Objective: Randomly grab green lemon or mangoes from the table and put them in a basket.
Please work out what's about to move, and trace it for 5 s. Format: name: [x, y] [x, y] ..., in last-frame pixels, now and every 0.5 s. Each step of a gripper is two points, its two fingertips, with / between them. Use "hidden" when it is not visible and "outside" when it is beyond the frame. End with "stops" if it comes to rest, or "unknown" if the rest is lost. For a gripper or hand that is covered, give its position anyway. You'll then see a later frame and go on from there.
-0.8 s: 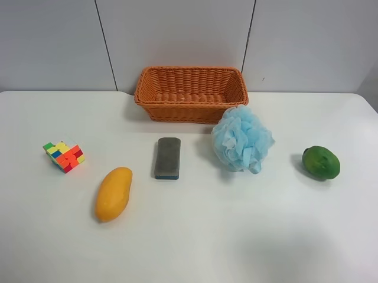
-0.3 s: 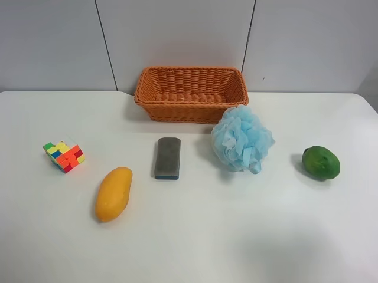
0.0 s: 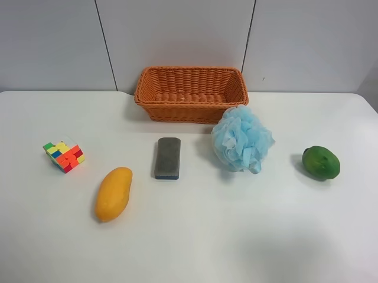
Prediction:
green lemon: [321, 163] [321, 163] [321, 163] [321, 163] [321, 163] [321, 163] [321, 163] [326, 158] [334, 143] [319, 100] [261, 69]
black robot gripper: outside outside outside [334, 136]/[373, 125] [310, 158]/[350, 146] [303, 174]/[337, 160] [305, 176]/[334, 162] [314, 169]/[338, 157] [320, 155]/[347, 143] [302, 112]/[333, 100] [248, 79]/[273, 69]

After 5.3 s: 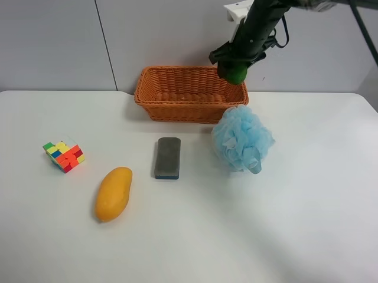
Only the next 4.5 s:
green lemon: [233, 70] [213, 85] [198, 91] [197, 99] [206, 101] stops
black robot gripper: [221, 78]/[242, 70] [206, 91]/[229, 83] [201, 94]/[230, 85] [204, 90]/[238, 79] [229, 41]/[273, 32] outside outside outside outside outside

